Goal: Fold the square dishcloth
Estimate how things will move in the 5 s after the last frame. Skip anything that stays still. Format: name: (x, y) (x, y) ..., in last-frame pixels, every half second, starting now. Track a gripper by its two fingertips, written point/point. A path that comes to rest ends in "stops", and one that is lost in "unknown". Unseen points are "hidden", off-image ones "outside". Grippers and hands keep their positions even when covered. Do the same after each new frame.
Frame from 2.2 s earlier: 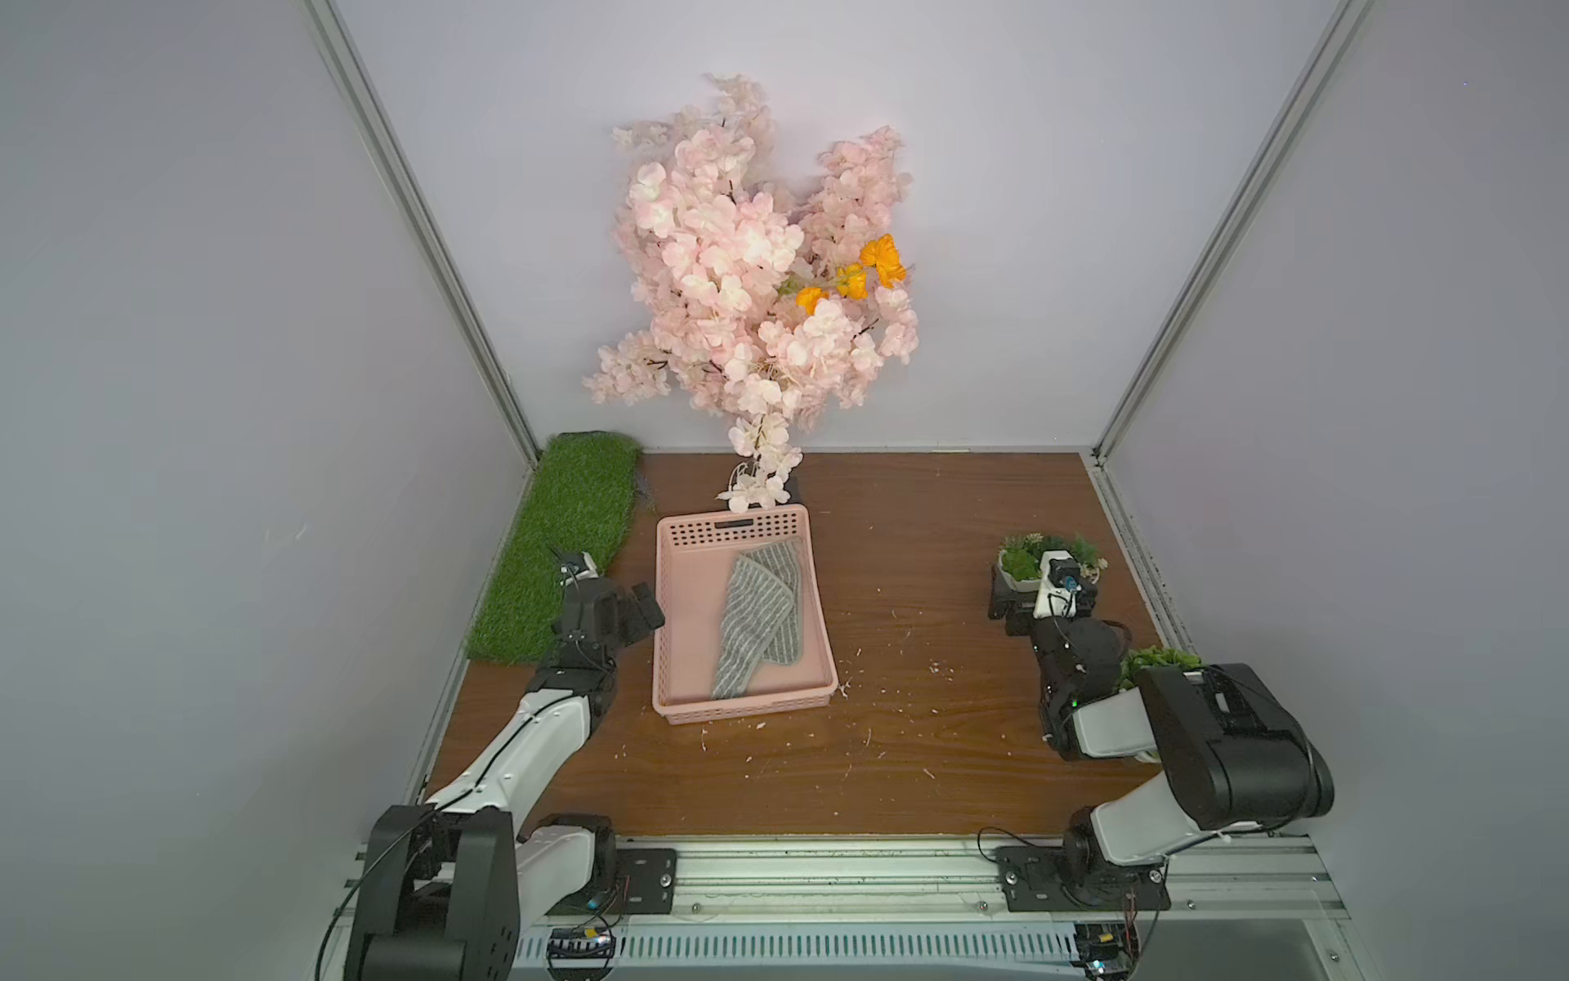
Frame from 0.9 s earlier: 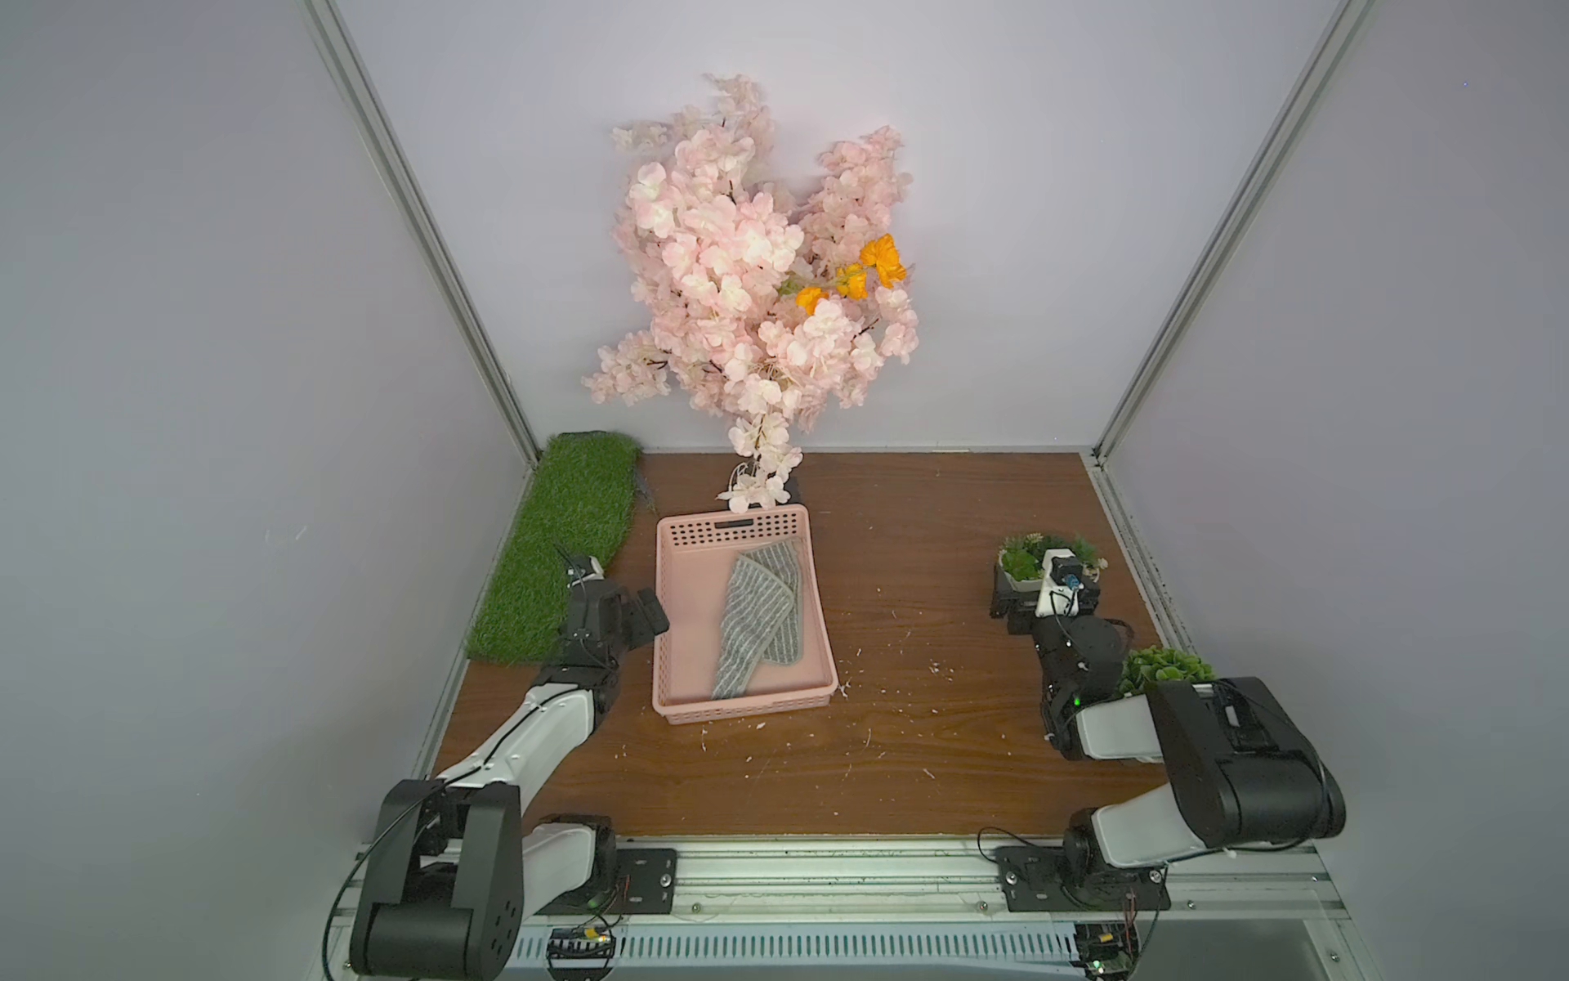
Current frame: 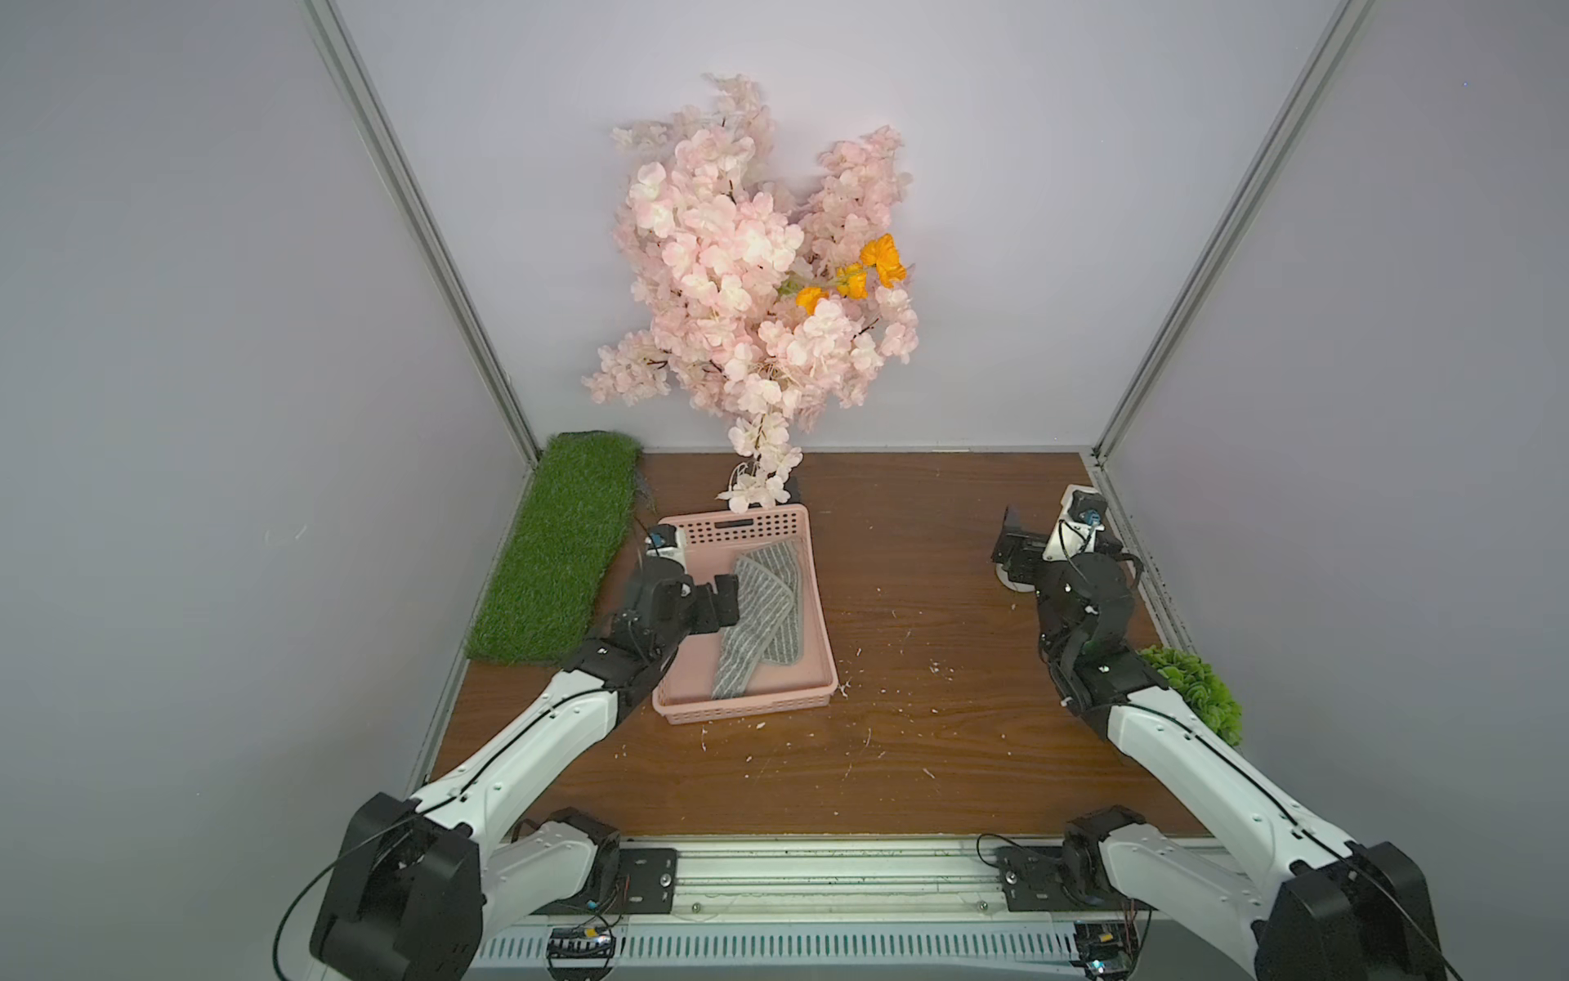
grey striped dishcloth: (760, 613) (760, 613) (746, 599) (738, 587) (729, 575) (769, 568) (902, 585) (970, 616) (936, 635) (910, 650) (910, 650)
robot's left gripper: (676, 586)/(731, 580) (708, 622)/(762, 618) (709, 639)/(718, 638) (680, 611)/(680, 611) (693, 554)/(693, 554) (767, 548)/(767, 548) (908, 539)/(908, 539) (966, 589)/(966, 589) (859, 630)/(892, 637) (863, 638)/(895, 659) (832, 672)/(863, 700)
robot's right gripper: (1010, 509)/(1078, 520) (997, 528)/(1064, 539) (990, 530)/(1056, 539) (964, 540)/(1029, 542) (944, 538)/(1007, 538) (955, 513)/(1020, 522) (1010, 518)/(1078, 536) (1031, 515)/(1101, 534) (983, 572)/(1039, 583) (954, 622)/(995, 633) (946, 634)/(975, 643)

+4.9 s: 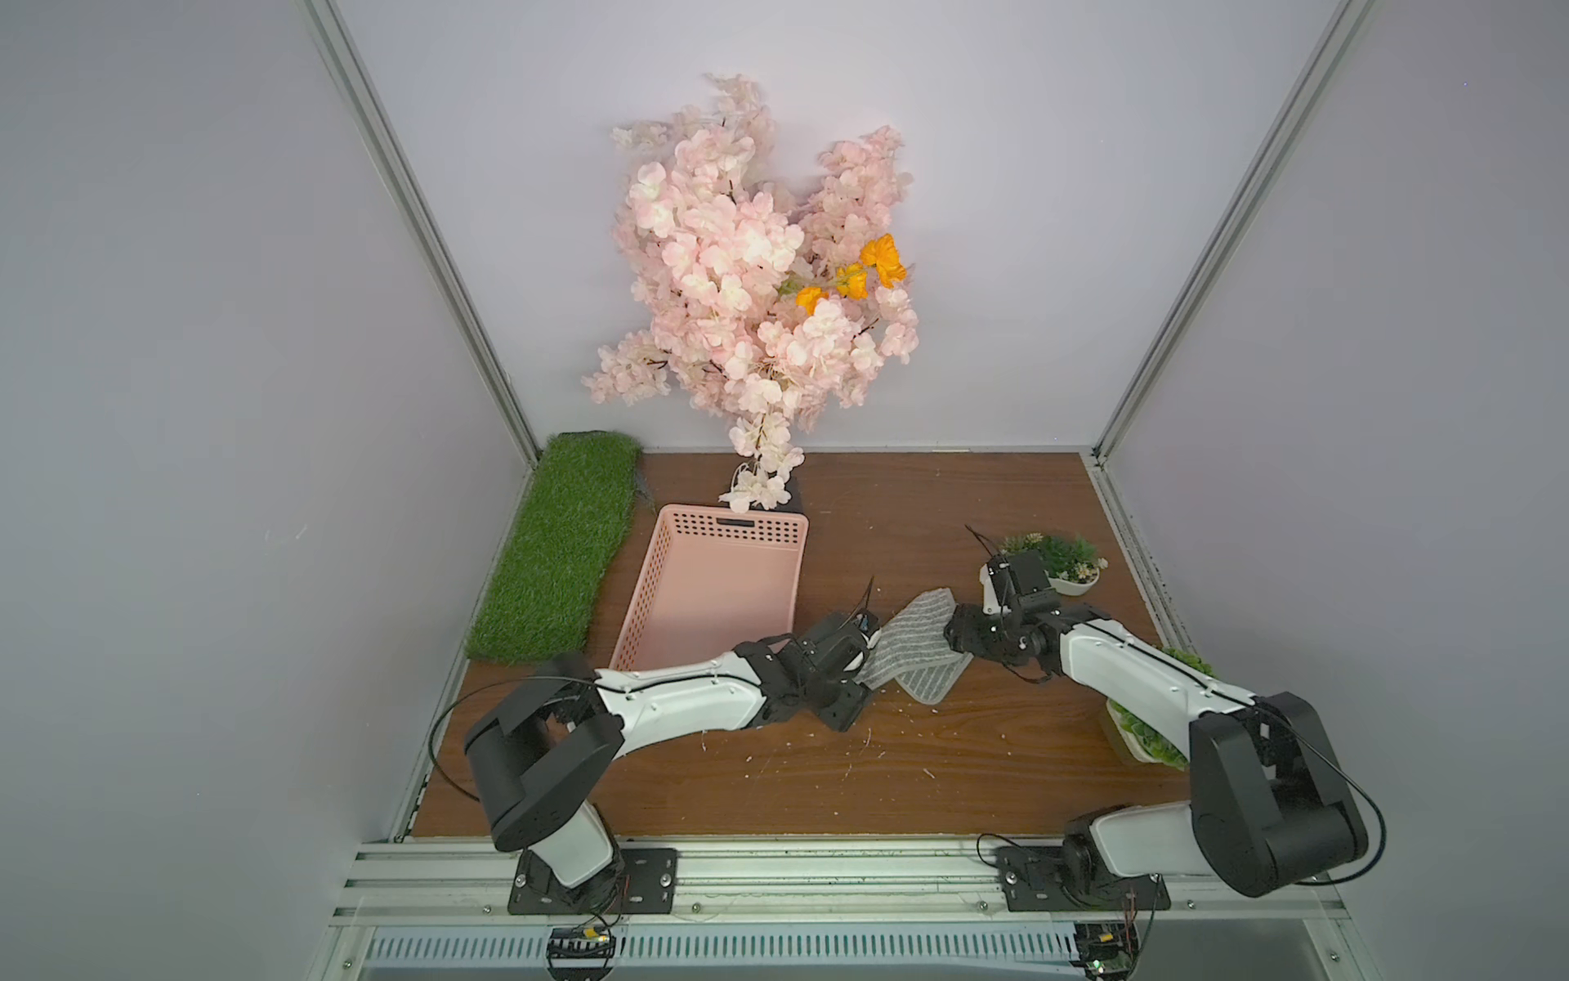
grey striped dishcloth: (910, 650) (911, 648) (913, 646) (920, 637) (934, 617) (944, 660) (938, 670) (930, 630) stops
robot's left gripper: (833, 673)/(863, 700) (823, 673)/(851, 699) (830, 674)/(843, 686) (844, 653)/(844, 653) (856, 625)/(856, 625) (860, 653)/(860, 653) (858, 616)/(858, 616) (831, 556)/(863, 569) (833, 553)/(866, 571) (830, 563)/(860, 587) (833, 575)/(854, 595)
robot's right gripper: (947, 633)/(978, 642) (942, 633)/(965, 641) (947, 641)/(956, 644) (963, 600)/(963, 600) (1002, 557)/(1002, 557) (1031, 617)/(1031, 617) (986, 623)/(986, 623) (953, 556)/(974, 563) (954, 539)/(979, 548) (953, 568)/(979, 580) (950, 564)/(971, 575)

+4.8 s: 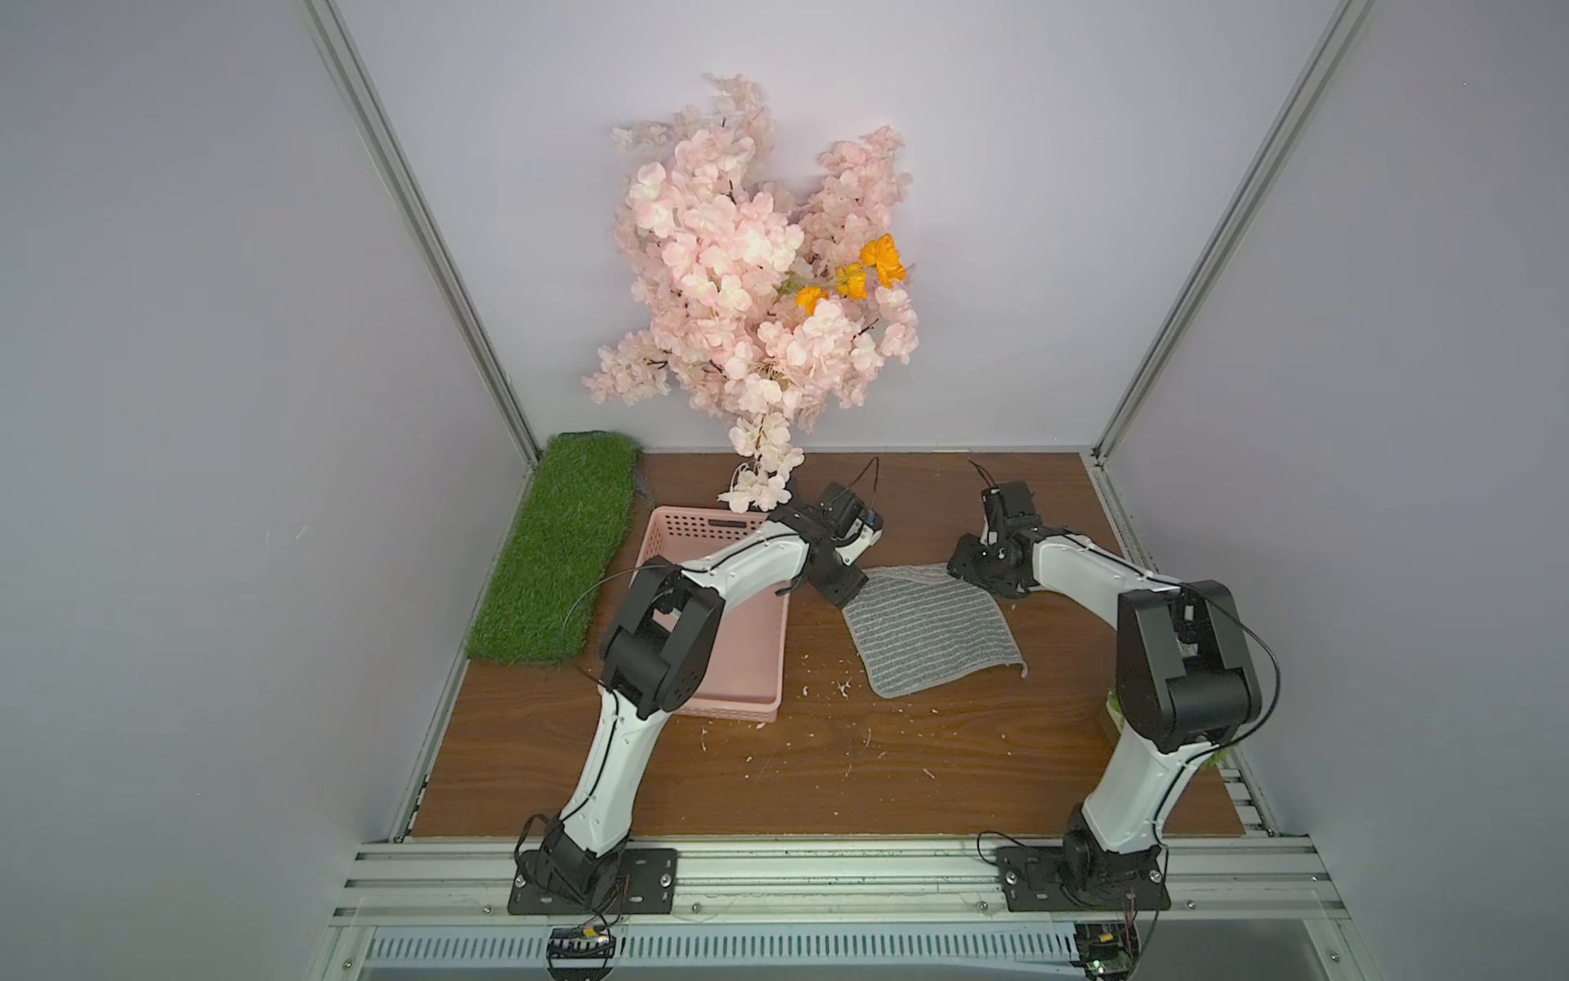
robot's left gripper: (832, 573)/(856, 595) (838, 564)/(856, 582) (841, 563)/(858, 581) (842, 564)/(856, 580) (849, 574)/(849, 574) (854, 557)/(854, 557) (884, 586)/(884, 586) (900, 637)/(900, 637) (893, 654)/(893, 654) stops
robot's right gripper: (951, 566)/(976, 578) (949, 562)/(966, 571) (950, 562)/(964, 570) (950, 564)/(964, 571) (948, 565)/(958, 570) (952, 540)/(953, 541) (968, 563)/(969, 563) (996, 579)/(998, 580) (1002, 615)/(1005, 616) (1006, 625)/(1009, 626) (1016, 618)/(1020, 619)

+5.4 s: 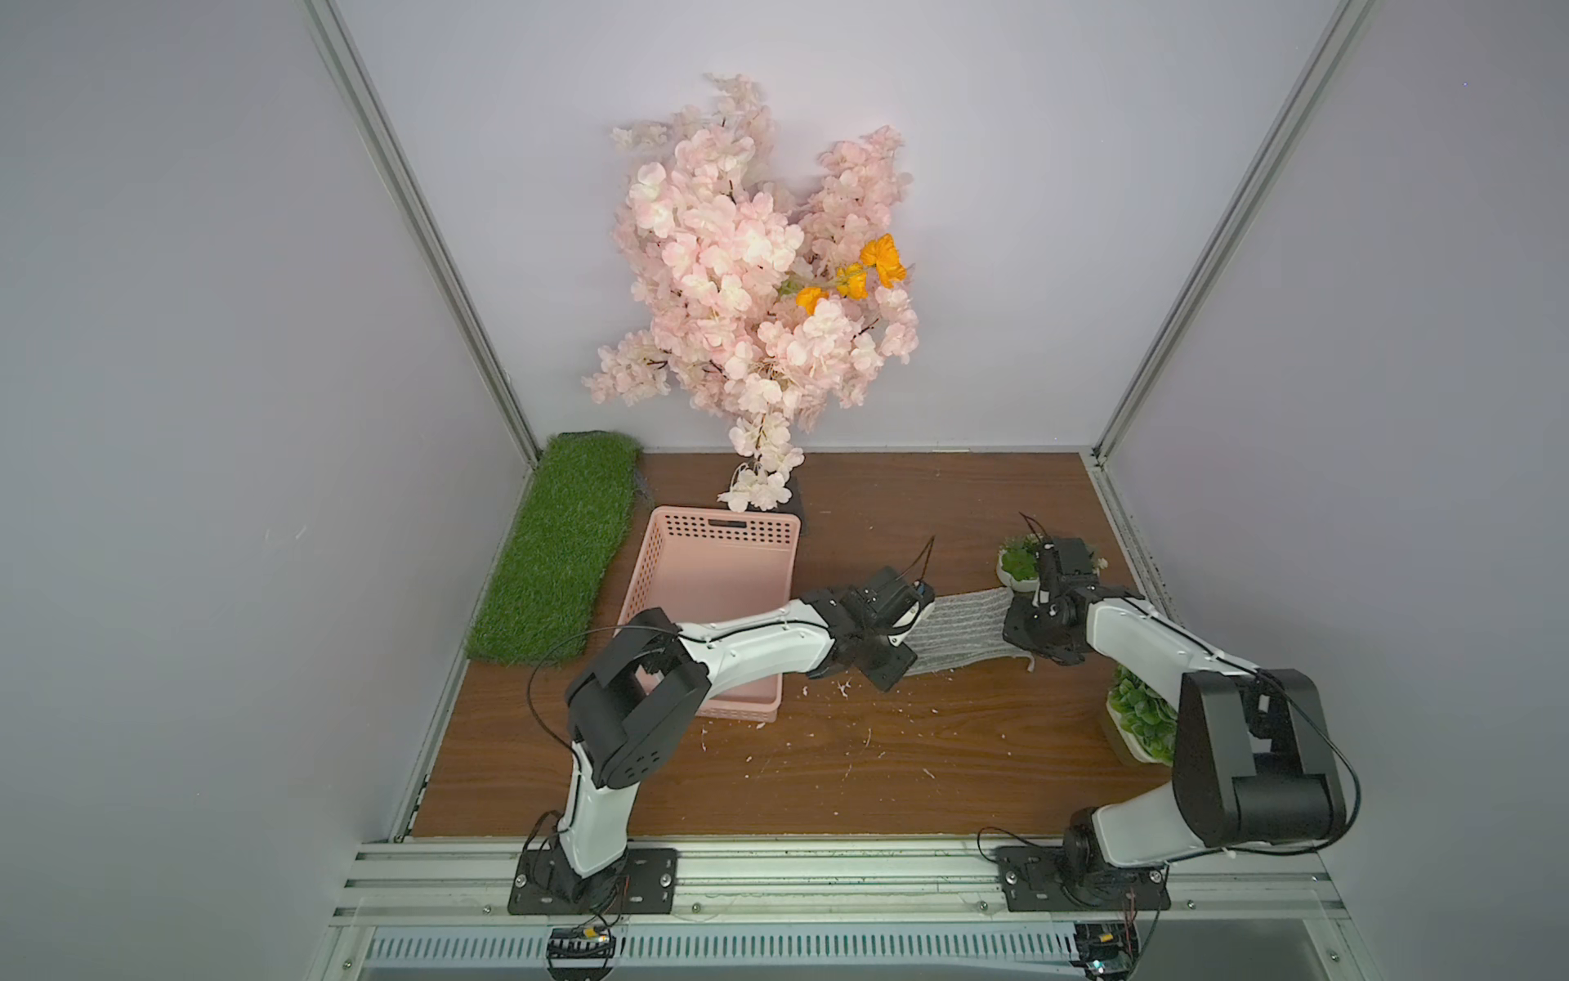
robot's left gripper: (895, 660)/(895, 660) (892, 667)/(892, 667) (903, 663)/(903, 663) (902, 667)/(906, 671) (892, 667)/(906, 678) (911, 622)/(927, 630) (889, 612)/(902, 616) (877, 602)/(889, 606) (853, 604)/(869, 608) (861, 574)/(884, 579) (867, 610)/(887, 614)
robot's right gripper: (1017, 635)/(1021, 637) (1016, 647)/(1021, 650) (1024, 637)/(1028, 639) (1027, 642)/(1032, 644) (1020, 639)/(1041, 649) (1034, 616)/(1046, 622) (1027, 651)/(1035, 655) (1020, 641)/(1027, 645) (999, 651)/(1010, 657) (1001, 607)/(1022, 617) (993, 612)/(1009, 619)

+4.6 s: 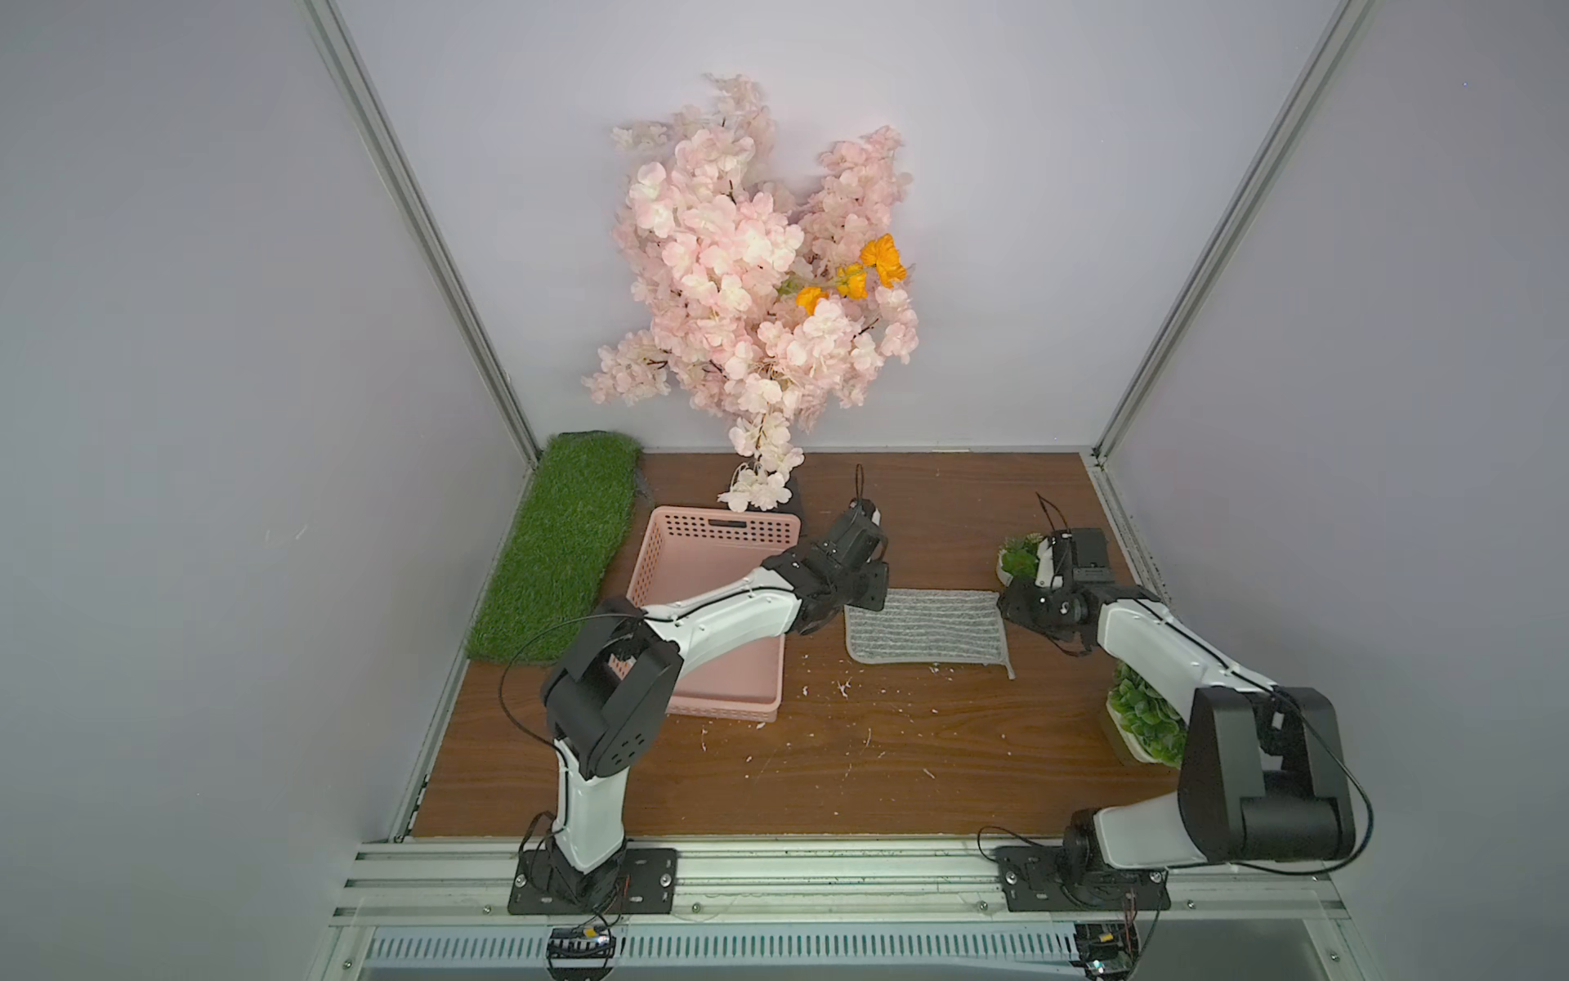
robot's left gripper: (863, 574)/(886, 579) (870, 616)/(888, 620) (860, 634)/(876, 638) (842, 625)/(861, 628) (838, 626)/(858, 629) (843, 637)/(859, 639) (855, 642)/(861, 642) (862, 642)/(865, 642) stops
robot's right gripper: (999, 602)/(1021, 613) (994, 614)/(1007, 620) (994, 610)/(1007, 616) (996, 614)/(1007, 620) (1002, 621)/(1002, 622) (1000, 615)/(1000, 615) (962, 591)/(962, 591) (921, 592)/(921, 592) (895, 601)/(895, 601) (880, 610)/(880, 610) (873, 607)/(873, 607)

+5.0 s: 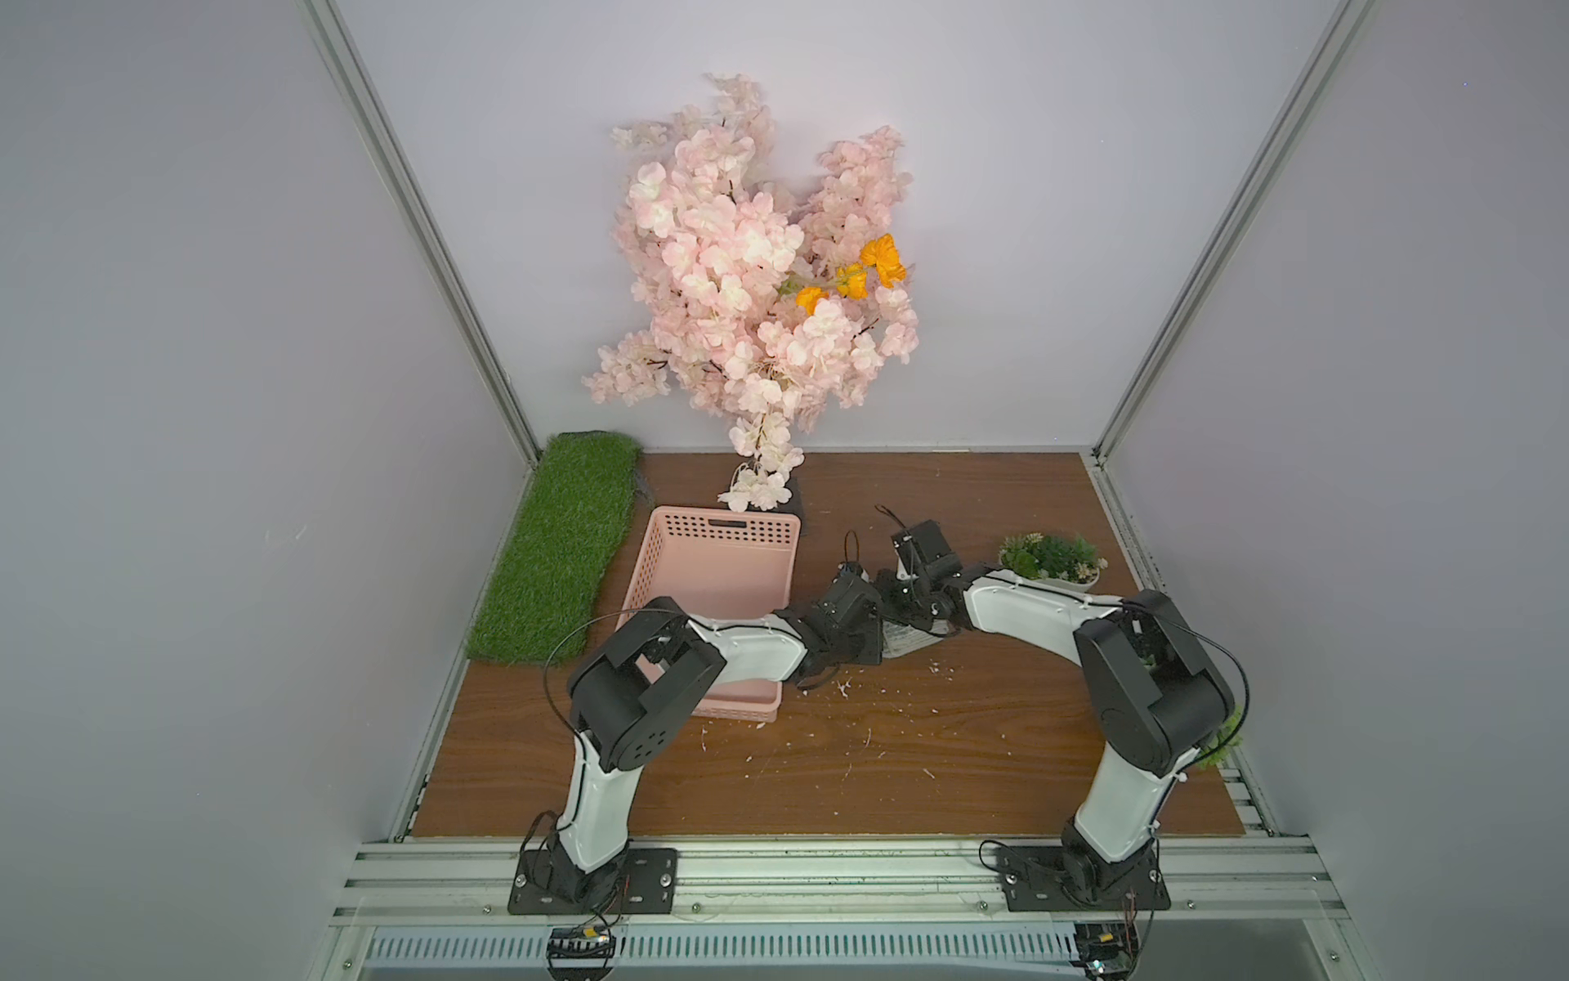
robot's left gripper: (874, 641)/(876, 641) (871, 640)/(876, 641) (853, 622)/(860, 622) (884, 584)/(891, 585) (894, 588)/(901, 589) (872, 596)/(877, 597) (864, 594)/(871, 596) (870, 572)/(884, 574) (890, 620)/(901, 623) (880, 633)/(890, 636) (871, 629)/(882, 632)
robot's right gripper: (873, 607)/(873, 607) (869, 608)/(877, 612) (866, 576)/(877, 581) (922, 581)/(925, 582) (918, 606)/(921, 608) (924, 625)/(926, 627) (923, 634)/(926, 635) (918, 600)/(921, 602) (903, 589)/(906, 591) (896, 579)/(899, 581) (907, 571)/(910, 573)

